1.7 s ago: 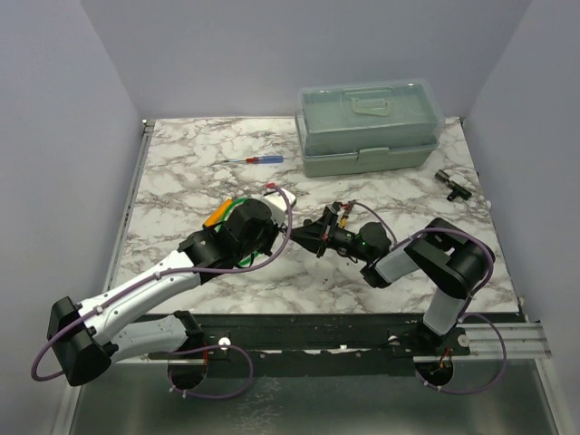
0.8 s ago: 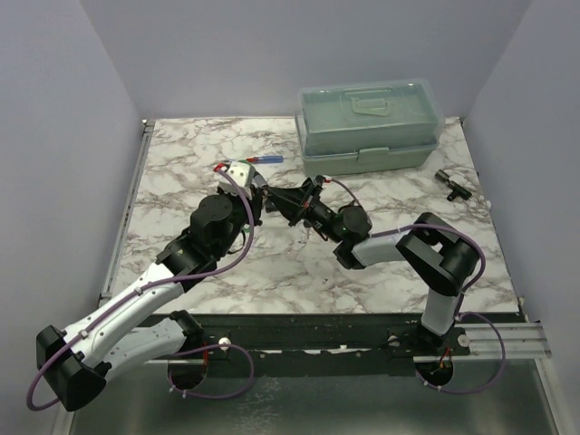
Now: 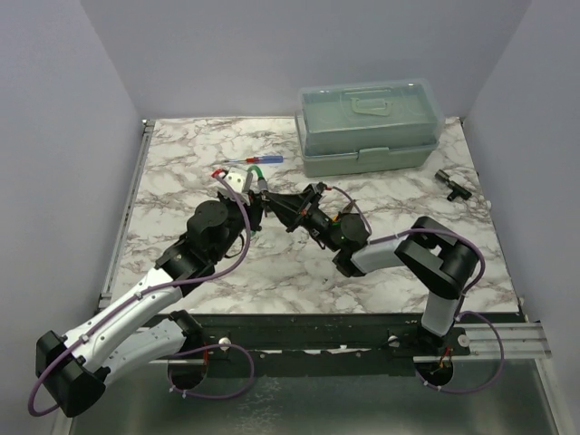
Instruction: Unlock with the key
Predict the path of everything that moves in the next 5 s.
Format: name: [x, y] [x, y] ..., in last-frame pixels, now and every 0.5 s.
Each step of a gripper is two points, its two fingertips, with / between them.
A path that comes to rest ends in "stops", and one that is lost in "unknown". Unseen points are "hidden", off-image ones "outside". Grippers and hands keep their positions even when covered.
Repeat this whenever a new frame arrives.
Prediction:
green cable lock: [248, 199] [255, 217] [259, 228] [260, 231] [254, 249] [246, 267] [249, 270] [254, 275] [257, 276] stops
robot's left gripper: [264, 196]/[267, 197] [274, 211]/[276, 212] [274, 223]/[276, 224] [274, 228]/[277, 228] [273, 241]/[275, 241] [272, 254]/[274, 255] [273, 259]/[275, 259] [286, 272]/[288, 273] [290, 278]/[292, 279] [288, 282]/[290, 284] [289, 282]/[291, 284]
robot's right gripper: [263, 198]/[263, 198] [274, 210]/[274, 210] [276, 220]/[276, 220] [277, 223]/[277, 223] [279, 236]/[279, 236] [291, 251]/[291, 254] [295, 254]/[305, 255] [296, 258]/[310, 256] [290, 266]/[300, 265] [285, 272]/[293, 273] [291, 274]/[292, 274]

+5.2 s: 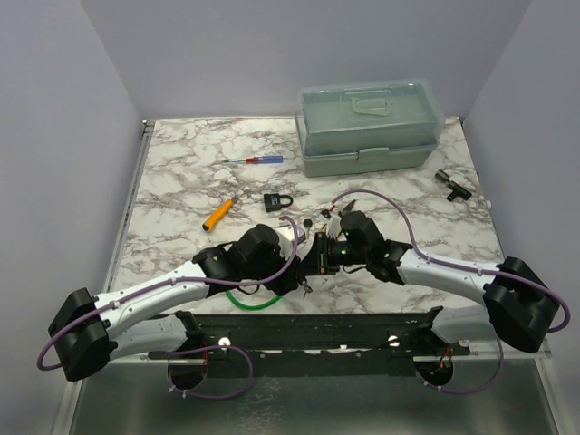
green cable lock: [262, 278] [270, 275] [277, 268] [283, 262] [290, 255] [292, 252] [294, 254] [294, 255] [294, 256] [287, 231] [280, 207]
robot's left gripper: [286, 275]/[297, 285] [298, 281]/[300, 283] [305, 278]/[305, 278] [301, 282]/[301, 282] [299, 280]/[299, 280] [281, 265]/[307, 281] [249, 274]/[276, 271] [246, 283]/[261, 280] [257, 277]/[257, 276] [237, 237]/[238, 237] [230, 214]/[231, 214]
robot's right gripper: [295, 273]/[296, 273] [302, 272]/[304, 272] [310, 265]/[312, 266] [323, 254]/[325, 255] [327, 254]/[329, 255] [326, 248]/[327, 248] [339, 243]/[342, 244] [342, 247]/[344, 247] [342, 248]/[344, 249] [325, 233]/[327, 234] [321, 198]/[324, 199]

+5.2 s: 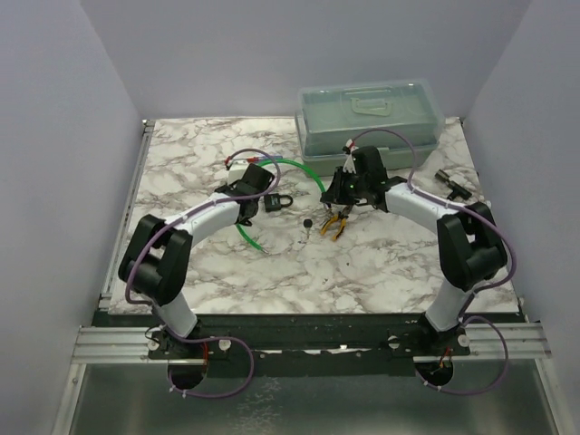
robot's left gripper: [234, 212]/[234, 212] [238, 214]/[238, 214] [226, 209]/[238, 210] [223, 194]/[251, 194] [217, 186]/[249, 188] [212, 199]/[242, 202] [215, 198]/[243, 201] [218, 200]/[244, 204] stops
robot's right gripper: [325, 200]/[328, 200] [333, 209]/[335, 209] [330, 207]/[335, 208] [327, 202]/[345, 203] [320, 191]/[341, 192] [290, 192]/[309, 193] [285, 195]/[303, 197] [285, 195]/[301, 197] [291, 197]/[303, 200] [286, 201]/[295, 203] [291, 203]/[291, 204]

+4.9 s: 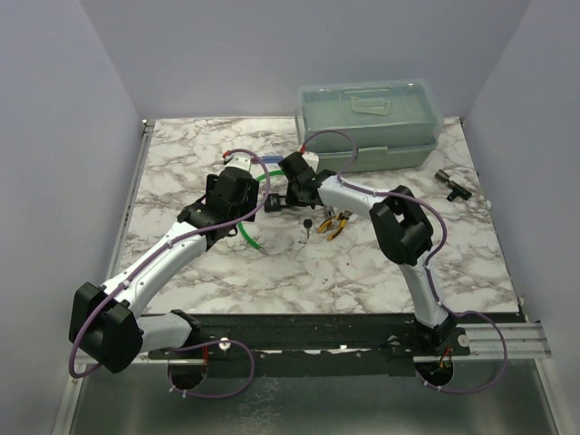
black padlock: [277, 202] [282, 213] [284, 225] [270, 216] [272, 217] [269, 217] [268, 217] [267, 222] [270, 235] [272, 242] [272, 242]
robot's left gripper: [221, 201]/[246, 205] [221, 201]/[246, 205] [221, 201]/[246, 205] [221, 202]/[247, 206] [225, 204]/[254, 210] [245, 212]/[272, 221] [258, 211]/[280, 224] [262, 214]/[277, 221] [261, 239]/[278, 235] [255, 236]/[284, 226] [219, 206]/[254, 204]
robot's right gripper: [289, 203]/[292, 204] [297, 208]/[297, 208] [291, 212]/[292, 211] [276, 208]/[280, 202] [282, 200]/[300, 185] [319, 220]/[346, 214] [331, 228]/[357, 224] [335, 234]/[360, 230] [332, 237]/[357, 235] [324, 230]/[348, 230] [304, 218]/[326, 219]

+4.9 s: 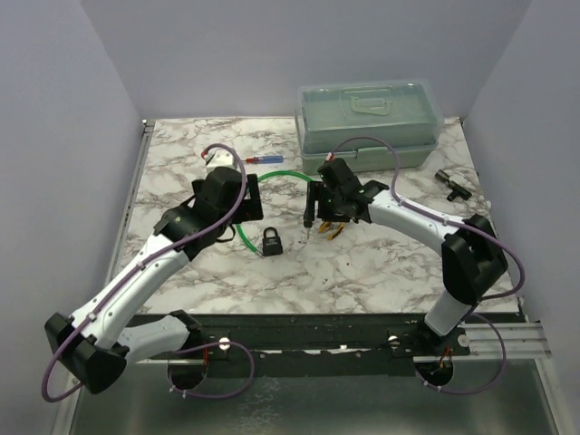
black-headed key: [308, 227] [308, 227] [308, 227] [308, 228] [309, 230] [307, 223] [307, 218] [307, 218] [307, 215] stops
robot's left gripper: [222, 206]/[256, 203] [205, 224]/[239, 224] [205, 223]/[239, 222] [205, 222]/[239, 222] [206, 222]/[239, 222] [218, 218]/[250, 218] [258, 225]/[279, 223] [287, 217]/[301, 218] [297, 218]/[307, 220] [301, 219]/[309, 220] [306, 218]/[306, 218]
robot's right gripper: [305, 218]/[327, 219] [299, 224]/[319, 223] [302, 225]/[316, 225] [303, 224]/[312, 224] [304, 224]/[311, 224] [306, 216]/[312, 217] [309, 210]/[314, 213] [308, 208]/[313, 212] [309, 204]/[314, 208] [309, 206]/[314, 210] [305, 202]/[320, 214]

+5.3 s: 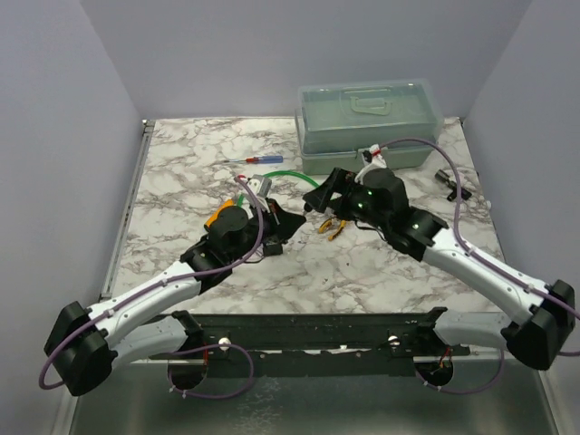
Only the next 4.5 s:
black-headed key: [306, 210] [308, 229] [308, 248] [311, 259] stops
robot's left gripper: [304, 217]/[304, 217] [302, 239]/[302, 239] [298, 257]/[298, 257] [301, 265]/[301, 265] stops
robot's right gripper: [306, 196]/[329, 202] [311, 233]/[320, 212] [316, 262]/[315, 240] [317, 267]/[313, 248] [313, 264]/[310, 254] [311, 259]/[311, 256] stops

